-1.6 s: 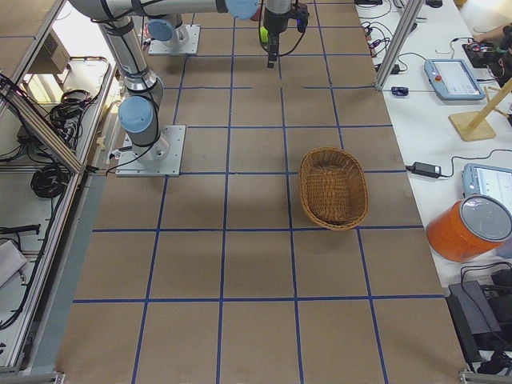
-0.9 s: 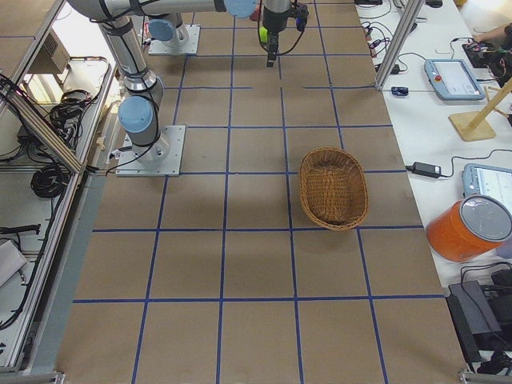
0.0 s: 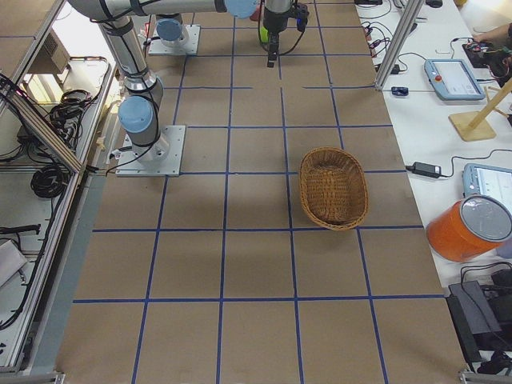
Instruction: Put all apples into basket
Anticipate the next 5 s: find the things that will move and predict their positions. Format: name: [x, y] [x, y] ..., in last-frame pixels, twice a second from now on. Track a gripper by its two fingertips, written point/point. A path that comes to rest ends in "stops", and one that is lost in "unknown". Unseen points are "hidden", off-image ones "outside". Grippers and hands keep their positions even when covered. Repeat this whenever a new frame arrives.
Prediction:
green apple: [266, 34] hidden hidden hidden hidden [278, 82] stops
robot's left gripper: [269, 18]/[268, 28] [266, 28]/[265, 38] [268, 32]/[268, 40] [276, 41]/[280, 49] [275, 68]/[281, 76] [276, 74]/[283, 84] [286, 47]/[293, 56] [287, 9]/[288, 19] outside/[279, 0] outside/[266, 0] [260, 2]/[258, 9]
robot's right gripper: [270, 51]/[270, 67] [270, 51]/[270, 67] [271, 51]/[271, 67] [272, 53]/[272, 69] [273, 54]/[272, 70] [273, 56]/[273, 72] [284, 65]/[282, 82] [291, 66]/[289, 82] [287, 57]/[290, 72] [286, 62]/[292, 75] [280, 68]/[286, 82]

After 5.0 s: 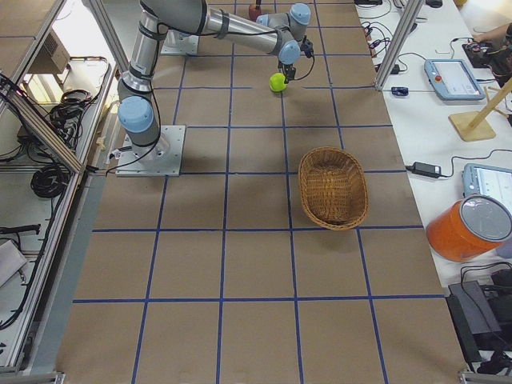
green apple: [278, 82] [280, 81] [281, 79] [285, 83] [301, 126] [317, 169] [330, 202] [333, 208] [336, 213] stops
red-yellow apple: [254, 13] [254, 13] [254, 13] [256, 15] [266, 35] [276, 54] [284, 70] [286, 75] [288, 81] stops
robot's left gripper: [259, 3]/[258, 10] [258, 8]/[257, 14] [257, 9]/[256, 15] [258, 9]/[257, 15] [278, 11]/[279, 18] [282, 41]/[290, 47] [281, 66]/[291, 72] [286, 53]/[298, 59] [300, 14]/[308, 20] outside/[307, 3] outside/[302, 5]
robot's right gripper: [280, 68]/[286, 82] [275, 72]/[280, 86] [275, 77]/[280, 90] [287, 73]/[291, 86] [312, 99]/[313, 113] [328, 161]/[329, 176] [333, 198]/[336, 215] [337, 196]/[341, 215] [332, 140]/[338, 157] [313, 87]/[315, 104] [298, 64]/[296, 80]

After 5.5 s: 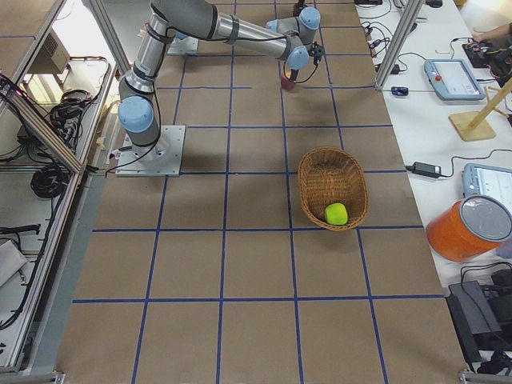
red-yellow apple: [288, 81] [288, 81] [290, 78] [303, 94] [321, 118] [331, 146] [331, 180] [330, 187] stops
dark red apple: [300, 11] [300, 11] [297, 10] [291, 24] [285, 44] [280, 63] [277, 82] stops
robot's left gripper: [303, 5]/[301, 12] [302, 8]/[301, 14] [298, 7]/[299, 13] [292, 17]/[296, 24] [285, 48]/[292, 56] [276, 74]/[283, 83] [278, 64]/[286, 74] [268, 29]/[273, 40] outside/[259, 9] outside outside
robot's right gripper: [294, 66]/[291, 81] [290, 71]/[286, 85] [287, 75]/[284, 86] [303, 70]/[299, 82] [323, 101]/[321, 114] [328, 146]/[328, 161] [327, 175]/[328, 191] [324, 181]/[324, 197] [325, 173]/[325, 193] [320, 114]/[325, 132] [298, 74]/[306, 89]

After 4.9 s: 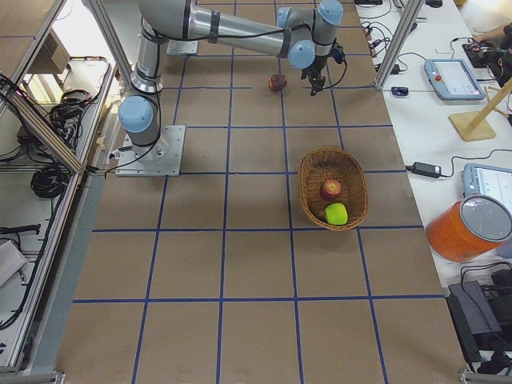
dark red apple: [277, 82] [277, 82] [277, 82] [277, 82] [277, 82] [279, 82] [299, 92] [315, 121] [327, 158] [330, 166] [331, 172]
robot's right gripper: [303, 79]/[311, 94] [288, 68]/[297, 82] [280, 72]/[289, 85] [276, 73]/[285, 86] [272, 77]/[280, 91] [274, 79]/[280, 91] [295, 83]/[299, 95] [316, 122]/[318, 135] [324, 155]/[326, 169] [323, 169]/[325, 183] [325, 164]/[327, 183]

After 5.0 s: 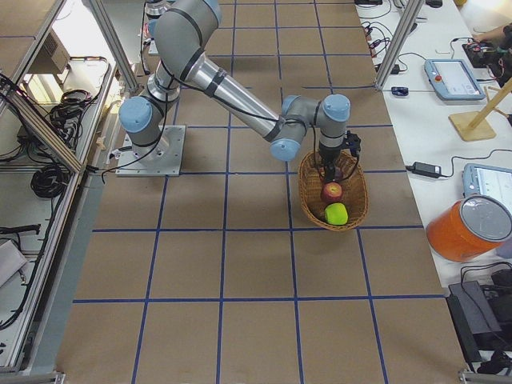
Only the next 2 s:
robot's right gripper: [325, 164]/[327, 182] [321, 140]/[325, 158] [297, 95]/[299, 112] [277, 65]/[279, 81] [273, 61]/[274, 76]

